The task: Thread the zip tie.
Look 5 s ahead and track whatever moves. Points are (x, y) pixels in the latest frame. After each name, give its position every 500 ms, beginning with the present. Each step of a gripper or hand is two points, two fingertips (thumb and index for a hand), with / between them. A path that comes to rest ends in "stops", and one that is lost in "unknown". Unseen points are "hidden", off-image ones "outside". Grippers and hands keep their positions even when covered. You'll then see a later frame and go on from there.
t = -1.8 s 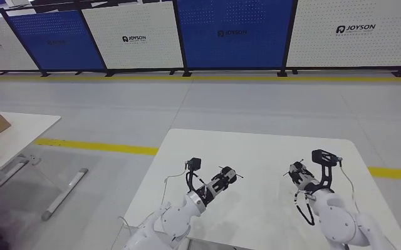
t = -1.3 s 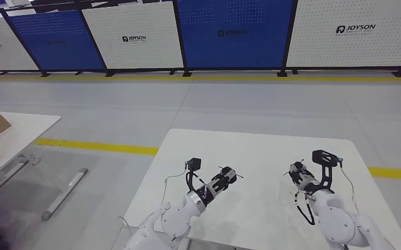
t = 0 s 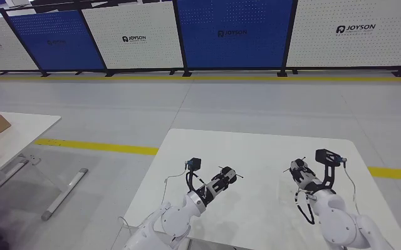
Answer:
black zip tie: (231, 172) (230, 171) (233, 166) stops
black zip tie: (294, 164) (290, 161) (286, 163) (274, 164) (268, 163) (266, 163) (262, 165) (262, 165) (261, 165) stops
robot's left gripper: (236, 169)/(236, 169) (235, 168)/(235, 168) (240, 161)/(240, 161) stops
robot's right gripper: (290, 162)/(290, 162) (285, 158)/(285, 158) (285, 158)/(285, 158) (262, 161)/(262, 161) (262, 160)/(262, 160) (262, 159)/(263, 159) (258, 161)/(259, 161) (258, 161)/(258, 161) (256, 161)/(256, 161) stops

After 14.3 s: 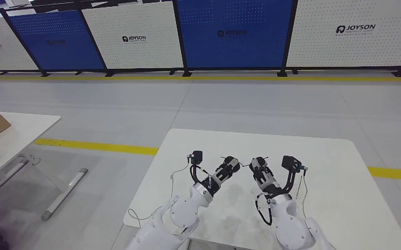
robot's left gripper: (238, 158)/(238, 158) (238, 158)/(238, 158) (238, 158)/(238, 158) (238, 158)/(238, 158) (240, 160)/(241, 160) (241, 161)/(241, 161) (240, 160)/(240, 160) (240, 163)/(245, 161) (242, 162)/(243, 161) stops
robot's right gripper: (251, 159)/(252, 159) (249, 155)/(258, 161) (248, 162)/(257, 166) (253, 164)/(253, 164) (250, 163)/(250, 163) stops

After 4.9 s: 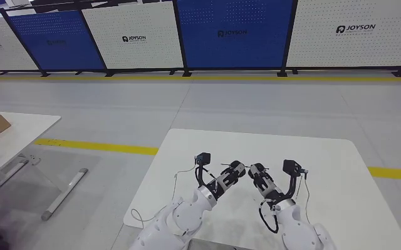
black zip tie: (234, 165) (235, 165) (237, 165) (237, 164) (238, 162) (240, 161) (239, 162) (240, 163) (238, 162) (236, 159) (234, 157)
black zip tie: (256, 167) (257, 166) (258, 166) (259, 166) (258, 165) (259, 165) (258, 166) (259, 165) (257, 162) (254, 159) (252, 157)
robot's left gripper: (245, 163)/(245, 163) (244, 162)/(244, 162) (246, 162)/(247, 162) (249, 163)/(249, 163) (242, 163)/(250, 161) (244, 161)/(244, 161) (245, 162)/(246, 161) (246, 162)/(246, 162) (247, 162)/(247, 162) (240, 154)/(240, 154) (240, 154)/(240, 154)
robot's right gripper: (249, 165)/(250, 165) (248, 163)/(262, 170) (256, 164)/(256, 164) (255, 164)/(255, 164) (256, 164)/(256, 164) (258, 163)/(258, 164) (257, 164)/(257, 164) (258, 163)/(258, 164) (259, 161)/(259, 161) (256, 164)/(273, 174) (255, 164)/(279, 172)

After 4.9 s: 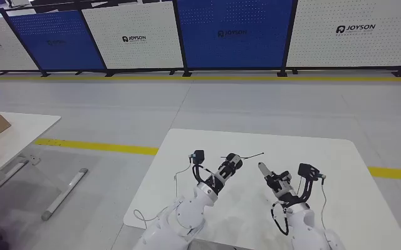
black zip tie: (234, 157) (233, 157) (233, 157) (234, 159) (236, 162) (238, 163) (240, 165) stops
black zip tie: (252, 157) (251, 157) (250, 156) (251, 158) (253, 161) (255, 164) stops
robot's left gripper: (240, 154)/(240, 154) (237, 153)/(237, 153) (238, 154)/(238, 154) (240, 156)/(240, 156) (243, 159)/(243, 159) (245, 161)/(245, 161) (247, 163)/(247, 163) (247, 162)/(247, 162) (246, 160)/(246, 160) (247, 161)/(247, 161) (248, 163)/(248, 163)
robot's right gripper: (258, 164)/(279, 174) (246, 173)/(274, 173) (246, 173)/(274, 172) (245, 171)/(275, 168) (244, 169)/(259, 166) (244, 168)/(257, 165) (246, 167)/(253, 165) (250, 168)/(250, 168) (248, 169)/(252, 168) (246, 169)/(256, 166) (246, 168)/(255, 166)

